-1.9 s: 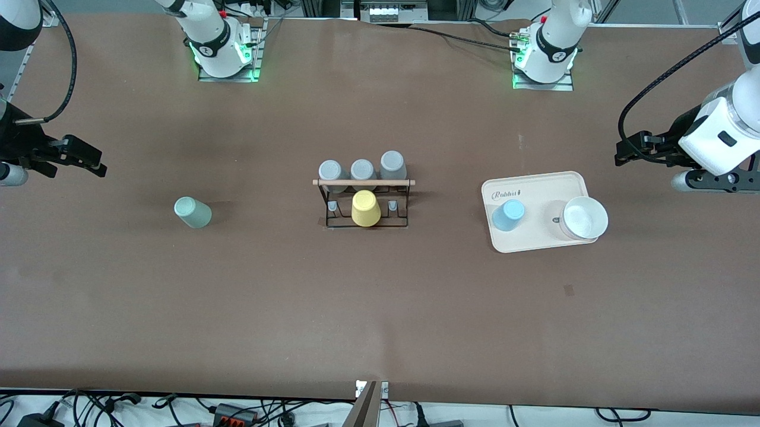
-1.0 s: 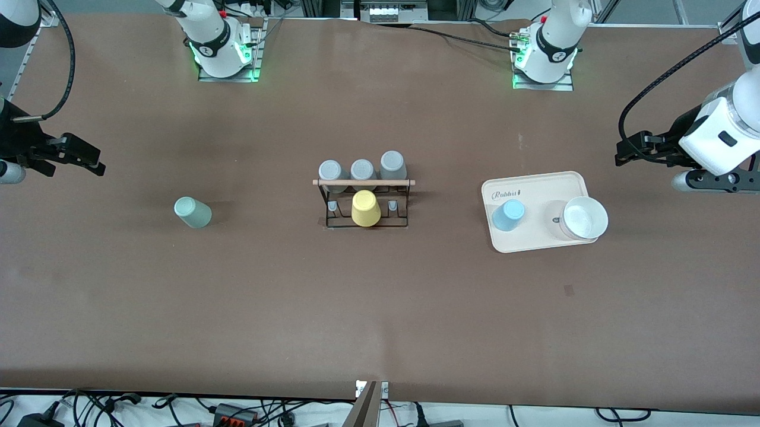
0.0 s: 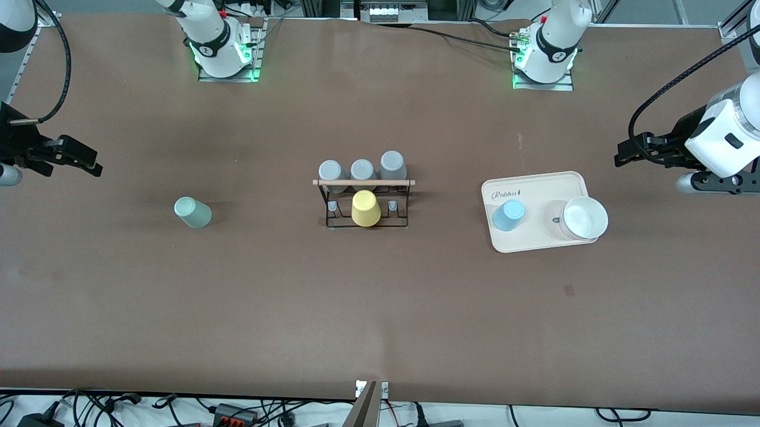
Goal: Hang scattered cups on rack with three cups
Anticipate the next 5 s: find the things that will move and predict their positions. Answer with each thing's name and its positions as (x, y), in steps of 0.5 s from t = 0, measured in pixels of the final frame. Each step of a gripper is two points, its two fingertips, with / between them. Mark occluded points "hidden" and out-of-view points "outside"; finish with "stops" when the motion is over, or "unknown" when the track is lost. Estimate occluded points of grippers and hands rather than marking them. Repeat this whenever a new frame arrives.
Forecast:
robot's left gripper: (617, 162)/(663, 163) (603, 174)/(646, 175) (595, 172)/(638, 174) (582, 181)/(622, 184) (549, 216)/(587, 220) (521, 227)/(556, 231) (510, 233)/(543, 238) (508, 230)/(541, 234) (506, 215)/(537, 219) (504, 210)/(535, 214) (496, 208)/(526, 212)

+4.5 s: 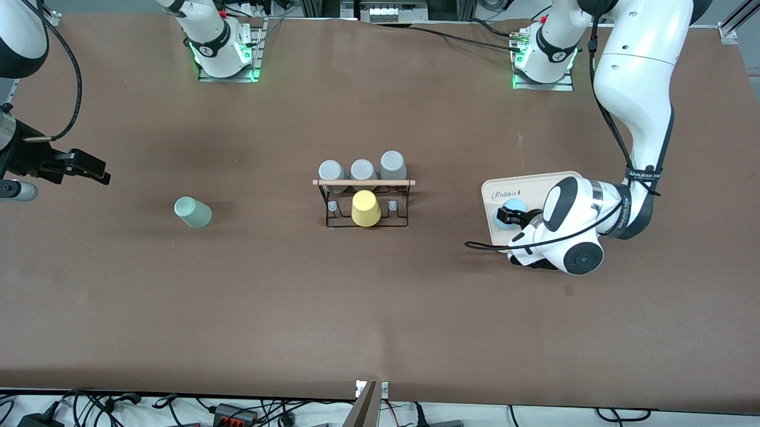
blue cup: (511, 215) (510, 214) (509, 214) (500, 221) (463, 222) (416, 213) (399, 204) (395, 201) (392, 210) stops
robot's left gripper: (504, 210)/(535, 214) (495, 208)/(526, 212) (499, 207)/(520, 210) (496, 215)/(518, 218) (458, 215)/(481, 220) (403, 205)/(426, 201) (390, 200)/(412, 193) (386, 198)/(407, 191) (394, 212)/(424, 204) (451, 217)/(491, 208) (530, 194)/(571, 179)

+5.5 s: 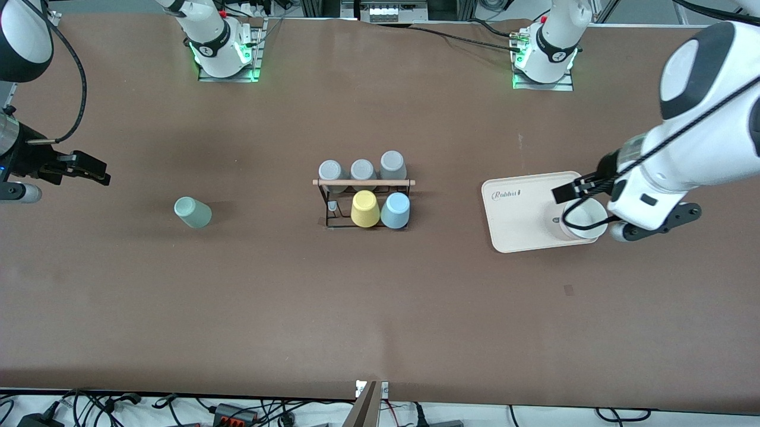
mint green cup: (192, 212) (192, 212) (192, 212) (192, 212) (192, 212) (192, 212) (192, 212) (192, 212) (189, 213) (190, 220) (221, 226)
robot's left gripper: (557, 195)/(598, 182) (563, 183)/(607, 177) (575, 184)/(622, 182) (581, 183)/(629, 181) (587, 184)/(634, 181) (600, 185)/(647, 184) stops
robot's right gripper: (62, 181)/(106, 182) (83, 191)/(127, 189) (104, 198)/(145, 197) (104, 199)/(144, 198) (134, 215)/(170, 214) (160, 218)/(193, 216) (169, 214)/(201, 212) (169, 211)/(200, 211) (174, 211)/(196, 211) (171, 219)/(195, 218) (200, 227)/(226, 222)

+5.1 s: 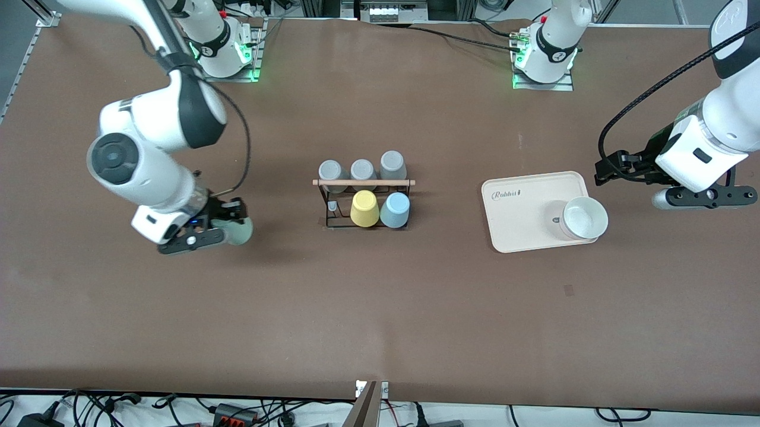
mint green cup: (233, 228) (265, 220) (312, 207) (329, 206) (336, 208) stops
robot's right gripper: (214, 226)/(240, 220) (245, 218)/(270, 213) (297, 200)/(323, 195) (307, 200)/(333, 196) (317, 204)/(342, 200) (319, 208)/(345, 205) (303, 211)/(340, 210) (200, 228)/(241, 233) (96, 230)/(140, 234) (21, 210)/(72, 211) (40, 183)/(88, 184)

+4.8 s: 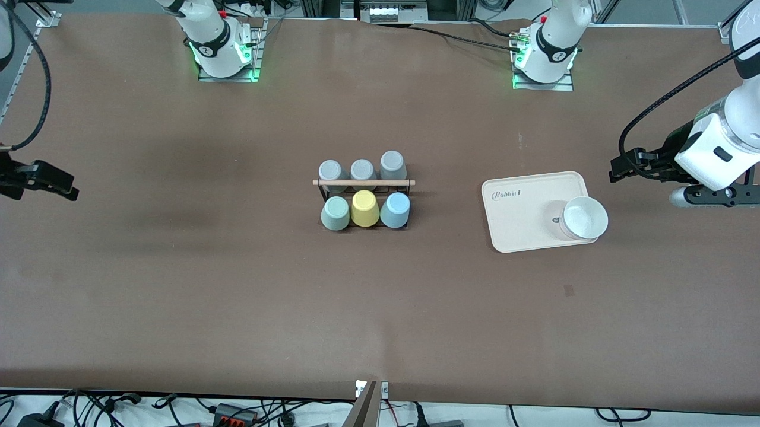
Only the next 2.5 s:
robot's right gripper: (24, 195)/(75, 196) (52, 168)/(99, 169) (58, 164)/(104, 164) stops

